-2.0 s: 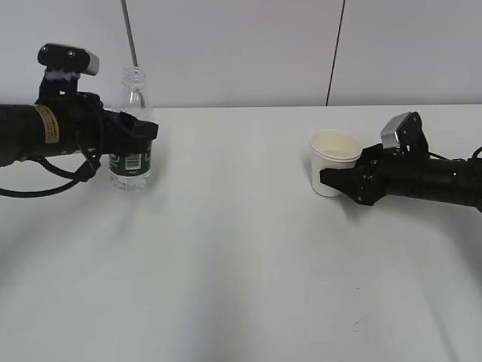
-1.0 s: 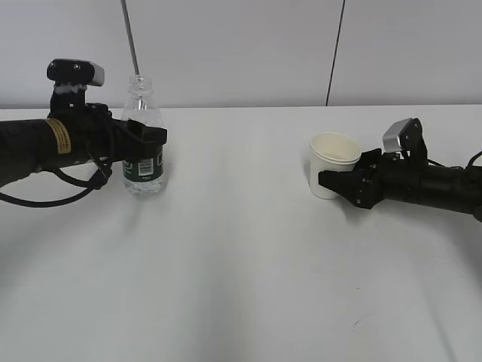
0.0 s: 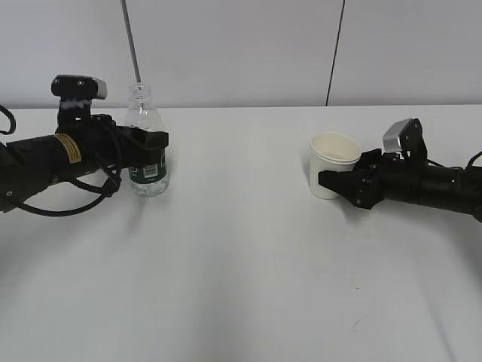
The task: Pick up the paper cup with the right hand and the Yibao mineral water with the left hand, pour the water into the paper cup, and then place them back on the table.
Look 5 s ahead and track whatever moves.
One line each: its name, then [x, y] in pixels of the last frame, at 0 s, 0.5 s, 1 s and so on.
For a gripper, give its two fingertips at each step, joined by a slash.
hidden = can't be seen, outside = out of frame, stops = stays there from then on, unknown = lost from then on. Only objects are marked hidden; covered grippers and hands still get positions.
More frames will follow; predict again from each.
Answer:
robot's left gripper: [146, 135]/[164, 139] [145, 134]/[165, 139] [141, 133]/[169, 140] [141, 133]/[169, 139] [140, 132]/[168, 138] [139, 131]/[167, 137] [139, 131]/[167, 137] [139, 131]/[168, 136] [139, 131]/[168, 136] [139, 130]/[168, 136] [140, 126]/[168, 131]
robot's right gripper: [324, 180]/[337, 165] [324, 180]/[337, 165] [324, 180]/[337, 165] [323, 185]/[338, 168] [326, 182]/[342, 165] [336, 179]/[351, 163] [343, 184]/[358, 169] [355, 183]/[370, 169] [366, 192]/[381, 177] [384, 173]/[403, 159] [408, 139]/[433, 126]

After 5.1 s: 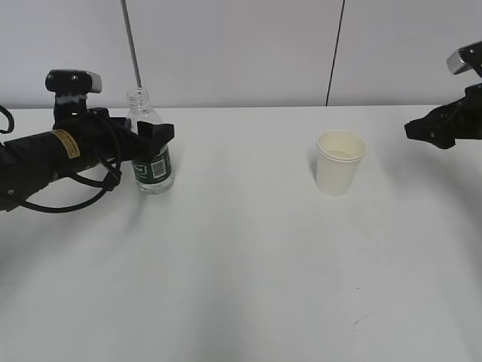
robot's left gripper: [139, 125]/[168, 130] [139, 109]/[169, 114] [110, 71]/[144, 75] [52, 60]/[92, 57] outside/[29, 86] outside/[6, 125] outside outside outside stops
robot's right gripper: [410, 132]/[437, 120] [426, 107]/[456, 96] [446, 69]/[480, 58] [437, 9]/[473, 2] outside outside outside outside outside outside outside

